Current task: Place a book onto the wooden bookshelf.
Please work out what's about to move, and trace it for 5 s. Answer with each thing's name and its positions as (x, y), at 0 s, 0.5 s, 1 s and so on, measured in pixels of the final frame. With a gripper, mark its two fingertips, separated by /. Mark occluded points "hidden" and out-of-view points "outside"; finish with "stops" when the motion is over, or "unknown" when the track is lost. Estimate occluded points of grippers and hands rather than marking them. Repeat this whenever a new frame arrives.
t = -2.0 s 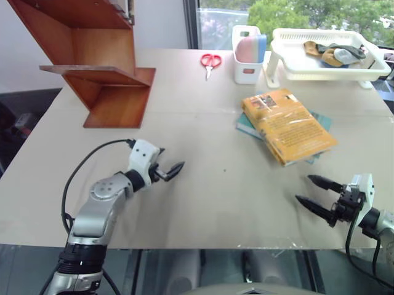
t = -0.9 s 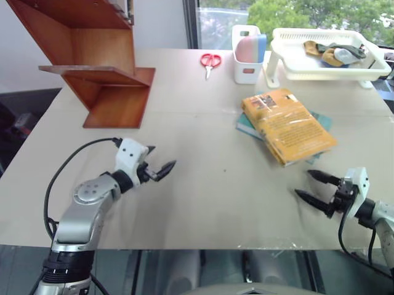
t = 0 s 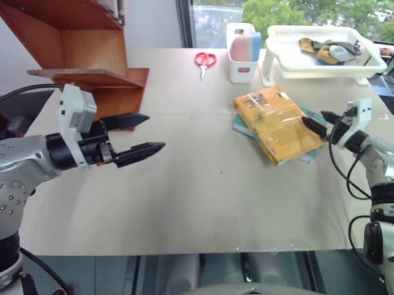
orange book: (278, 125) (262, 119) (256, 123) (257, 122) (257, 122) (257, 122) (257, 122) (235, 130) (214, 141) stops
teal book: (280, 127) (278, 125) (278, 125) (278, 125) (278, 125) (278, 125) (278, 125) (257, 129) (236, 141) stops
left gripper: (150, 117)/(166, 144) (150, 121)/(166, 147) (149, 120)/(165, 146) (151, 123)/(167, 147) (151, 124)/(167, 147) (150, 124)/(166, 148) (148, 125)/(164, 149) (147, 124)/(164, 147) (147, 128)/(164, 152) (155, 146)/(172, 157) (185, 156)/(190, 155)
right gripper: (302, 117)/(320, 112) (277, 120)/(292, 114) (270, 130)/(285, 119) (278, 123)/(294, 116) (293, 113)/(309, 107) (302, 113)/(307, 111) (303, 116)/(309, 114) (283, 124)/(302, 120) (267, 133)/(286, 129) (285, 132)/(300, 121) (305, 144)/(310, 121)

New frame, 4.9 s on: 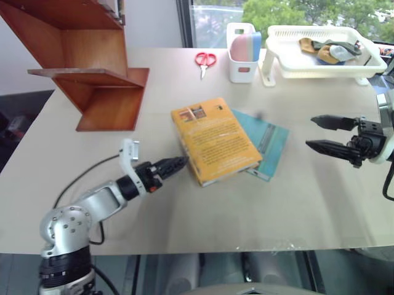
orange book: (214, 141) (220, 140) (220, 139) (211, 87) (201, 35) (151, 22) (107, 32) (95, 36) (88, 35) (88, 50) (88, 54)
left gripper: (183, 158)/(188, 158) (192, 151)/(198, 141) (193, 147)/(198, 141) (186, 89)/(190, 90) (179, 31)/(183, 39) (138, 16)/(140, 26) (104, 28)/(105, 38) (96, 32)/(97, 44) (89, 30)/(91, 43) (68, 22)/(82, 59) (47, 26)/(67, 71)
right gripper: (305, 142)/(310, 119) (303, 154)/(307, 130) (303, 154)/(309, 130) (321, 126)/(325, 111) (338, 98)/(341, 92) (344, 85)/(347, 84) (343, 81)/(346, 80) (343, 79)/(346, 78) stops

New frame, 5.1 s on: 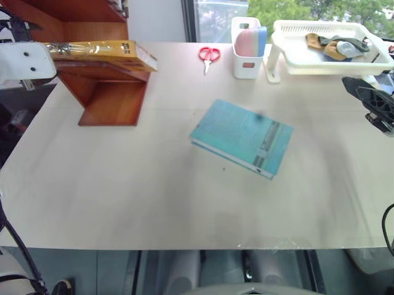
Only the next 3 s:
orange book: (88, 54) (88, 54) (88, 56) (85, 54) (81, 56) (82, 59) (84, 61)
left gripper: (43, 28)/(64, 73) (51, 25)/(76, 77) (163, 45)/(180, 85) (167, 38)/(191, 68) (154, 48)/(181, 72) (151, 98)/(176, 114) (154, 143)/(178, 153)
right gripper: (342, 78)/(345, 77) (345, 74)/(349, 73) (351, 80)/(354, 78) (355, 81)/(359, 79) (356, 90)/(357, 85) (339, 122)/(339, 112) (315, 150)/(321, 140)

